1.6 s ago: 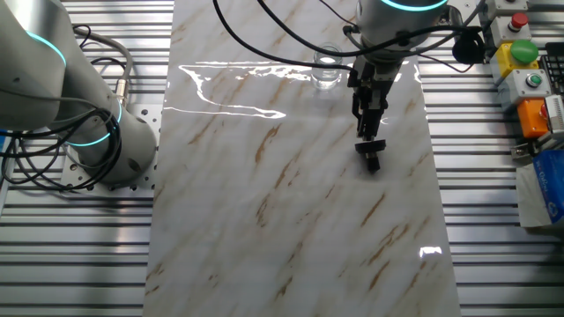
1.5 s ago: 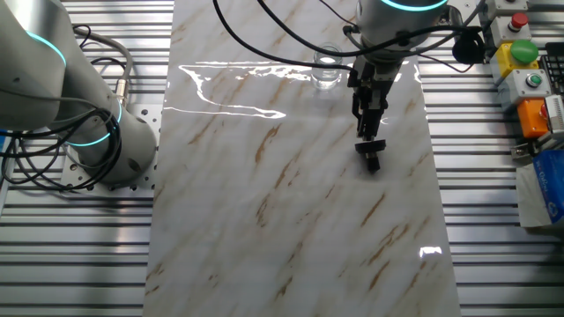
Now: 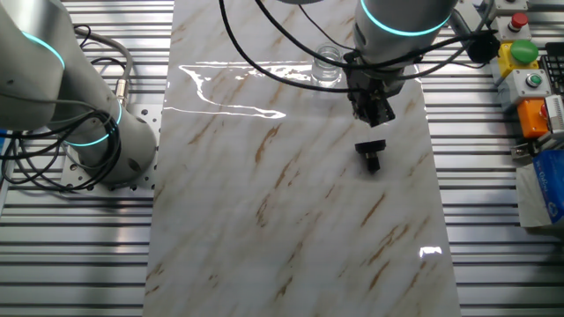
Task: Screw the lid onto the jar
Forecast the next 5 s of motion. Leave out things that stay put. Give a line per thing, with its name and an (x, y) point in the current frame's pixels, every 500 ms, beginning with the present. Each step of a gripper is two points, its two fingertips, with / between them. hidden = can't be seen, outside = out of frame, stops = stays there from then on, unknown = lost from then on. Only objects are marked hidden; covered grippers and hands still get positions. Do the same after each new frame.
gripper: (359, 114)/(359, 115) (359, 114)/(359, 114) (360, 117)/(360, 117) (370, 126)/(370, 126) (374, 138)/(374, 138) (374, 141)/(374, 141) (375, 140)/(375, 140) (371, 140)/(379, 142) (360, 139)/(391, 141) (351, 136)/(402, 139) (351, 136)/(402, 139)

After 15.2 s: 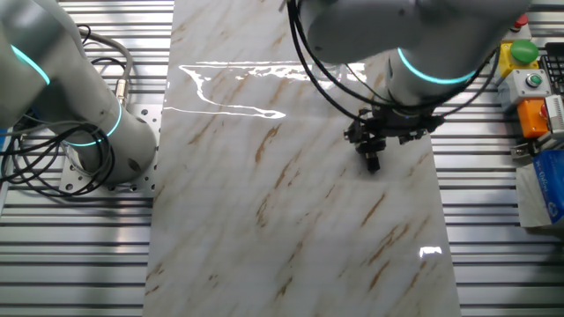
gripper: (360, 143)/(400, 141) (359, 146)/(398, 144) (357, 148)/(395, 145) (356, 148)/(394, 145) (356, 148)/(394, 145) (356, 148)/(394, 146) (356, 149)/(393, 145) (356, 150)/(393, 145) (356, 152)/(393, 146) (352, 154)/(397, 145) (351, 154)/(396, 146)

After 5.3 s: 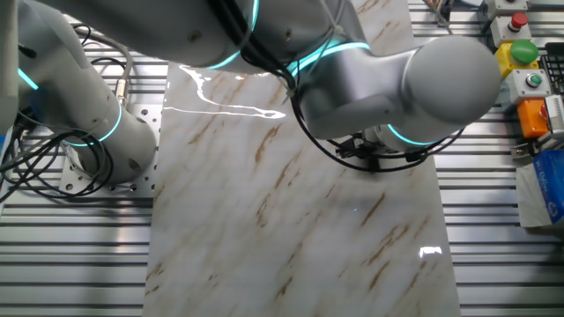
gripper: (349, 153)/(393, 145) (348, 153)/(392, 145) (348, 153)/(391, 145) (347, 154)/(391, 146) (347, 154)/(391, 146) (347, 154)/(391, 146) (347, 154)/(391, 146) (347, 154)/(391, 146) (348, 154)/(390, 146) (352, 153)/(384, 148) (354, 152)/(382, 148)

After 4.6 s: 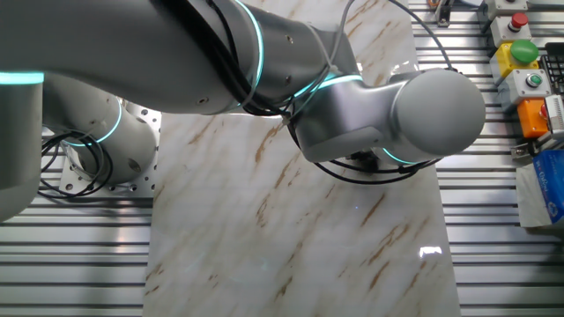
black lid with stem handle: (371, 154) (371, 152) (371, 150) (371, 140) (370, 129) (369, 119) (366, 112) (358, 103) (353, 97) stops
gripper: (354, 153)/(382, 148) (354, 153)/(382, 148) (355, 150)/(383, 146) (355, 142)/(384, 140) (354, 129)/(384, 130) (353, 117)/(384, 119) (350, 112)/(380, 117) (340, 101)/(370, 109) (336, 96)/(366, 104) stops

